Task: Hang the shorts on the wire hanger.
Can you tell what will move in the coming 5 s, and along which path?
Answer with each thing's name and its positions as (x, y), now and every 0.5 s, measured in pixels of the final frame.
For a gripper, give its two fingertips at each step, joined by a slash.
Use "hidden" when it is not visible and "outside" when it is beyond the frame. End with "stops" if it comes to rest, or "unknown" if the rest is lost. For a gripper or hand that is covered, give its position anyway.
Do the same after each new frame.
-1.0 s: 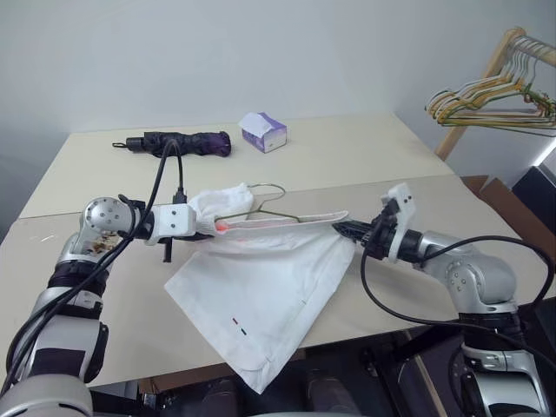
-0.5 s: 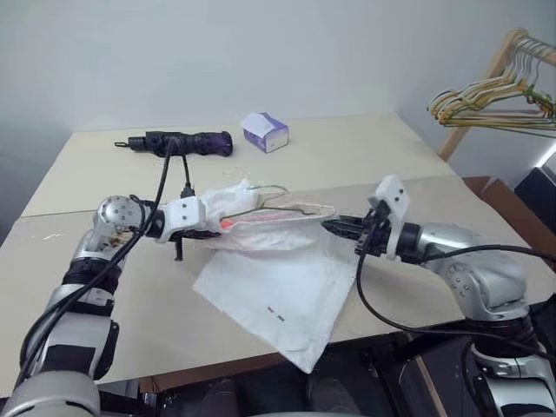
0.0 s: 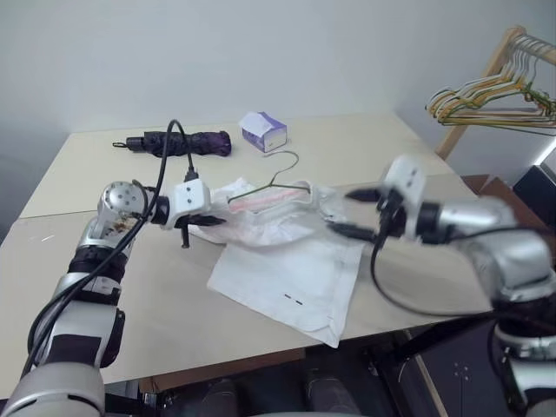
white shorts: (288, 255) (299, 257) (307, 258) (318, 258) (328, 259) (378, 252) (453, 242) (489, 241) (492, 246) stops
green wire hanger: (274, 191) (284, 187) (304, 187) (340, 191) (376, 195) (415, 194) hidden hidden hidden hidden hidden
left gripper: (226, 217)/(227, 222) (236, 211)/(237, 215) (239, 194)/(244, 202) (238, 158)/(253, 175) (236, 121)/(262, 147) (261, 105)/(290, 133) (280, 112)/(306, 145) (286, 118)/(312, 152) (285, 118)/(312, 153) (285, 117)/(311, 154) (254, 174)/(275, 211)
right gripper: (344, 195)/(326, 226) (332, 204)/(325, 219) (337, 214)/(335, 219) (357, 226)/(355, 232) (378, 239)/(376, 244) (402, 244)/(400, 248) outside outside outside outside (437, 136)/(392, 152)

